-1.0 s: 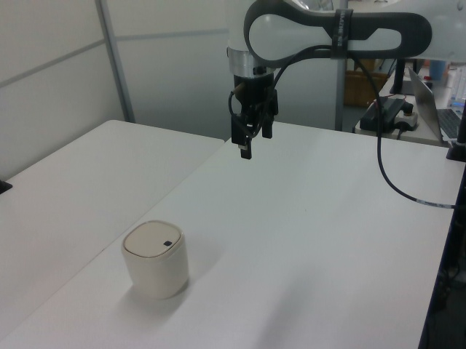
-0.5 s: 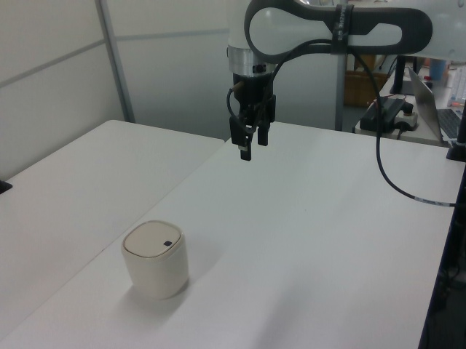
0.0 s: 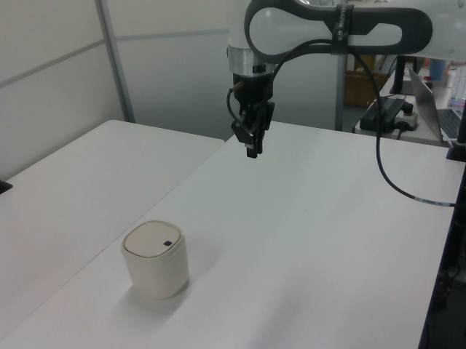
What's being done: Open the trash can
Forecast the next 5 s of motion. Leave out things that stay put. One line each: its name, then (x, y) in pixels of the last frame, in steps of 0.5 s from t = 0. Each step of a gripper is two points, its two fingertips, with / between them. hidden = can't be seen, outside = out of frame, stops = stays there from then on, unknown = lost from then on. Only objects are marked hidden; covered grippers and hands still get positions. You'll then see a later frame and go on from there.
cream trash can lid: (152, 239) (152, 239) (152, 239) (152, 239) (152, 239) (152, 239) (152, 240) (152, 240) (146, 231) (134, 216) (134, 216)
black robot gripper: (252, 157)/(258, 153) (253, 156)/(256, 154) (232, 172)/(234, 171) (201, 191)/(203, 190) (177, 210)/(180, 208) (167, 233)/(169, 231) (164, 244)/(166, 242) (163, 244)/(165, 242) (162, 228)/(164, 226) (178, 192)/(180, 190) (221, 170)/(223, 168)

